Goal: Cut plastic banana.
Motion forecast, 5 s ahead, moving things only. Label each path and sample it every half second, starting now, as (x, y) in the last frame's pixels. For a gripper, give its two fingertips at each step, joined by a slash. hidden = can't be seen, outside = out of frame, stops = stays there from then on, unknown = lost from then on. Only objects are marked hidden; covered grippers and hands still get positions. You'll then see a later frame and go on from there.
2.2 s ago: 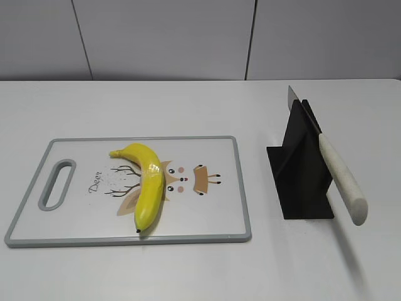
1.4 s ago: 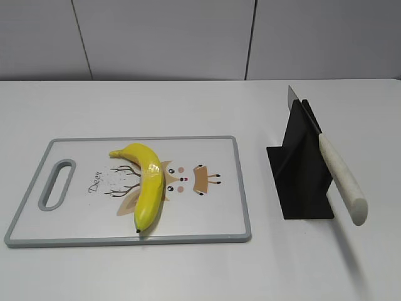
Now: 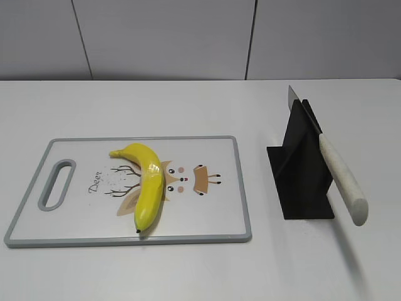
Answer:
knife with white handle: (328, 154) (328, 154) (328, 154) (328, 154) (329, 154) (330, 154) (329, 132) (316, 73) (266, 52) (201, 77) (171, 107)
robot's left gripper: outside outside outside outside outside outside outside outside outside outside (34, 61)/(42, 104)
robot's right gripper: outside outside outside (364, 164)/outside (324, 192)/(360, 190) (331, 205)/(344, 204) (338, 188)/(351, 188) (337, 97)/(349, 97) (316, 52)/(323, 46) (267, 95)/(267, 87) (234, 111)/(233, 103)

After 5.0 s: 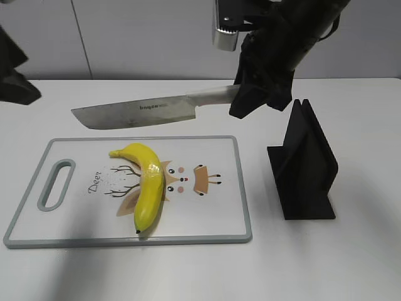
knife with white handle: (172, 108) (166, 100) (165, 96) (167, 142) (166, 158) (163, 130) (164, 113) (168, 117) (196, 107) (230, 95) (263, 86)
robot's left gripper: (22, 59)/(32, 103) (95, 84)/(96, 120) (100, 107)/(100, 114) (117, 163)/(117, 164) (124, 185)/(124, 186) (110, 145)/(110, 146) (100, 122)/(100, 123) (98, 93)/(101, 130) outside/(10, 95) outside outside
robot's right gripper: (235, 112)/(234, 104) (226, 108)/(225, 100) (219, 106)/(219, 98) (220, 153)/(219, 146) (225, 172)/(224, 166) (224, 136)/(223, 129) (222, 123)/(221, 116) (228, 124)/(227, 117) (233, 78)/(236, 72) (249, 75)/(258, 73) (276, 120)/(286, 118)

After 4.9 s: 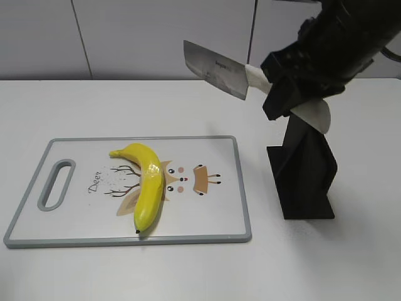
knife with white handle: (256, 85) (286, 90) (318, 80) (342, 85) (346, 102) (336, 122) (329, 140) (328, 152) stops
robot's right gripper: (269, 109)/(279, 108) (299, 137)/(310, 135) (332, 110)/(344, 110) (363, 104)/(377, 105) (343, 131)/(356, 132) (337, 147)/(350, 147) (330, 159)/(343, 159) (317, 168)/(367, 167) (321, 172)/(363, 165) outside outside

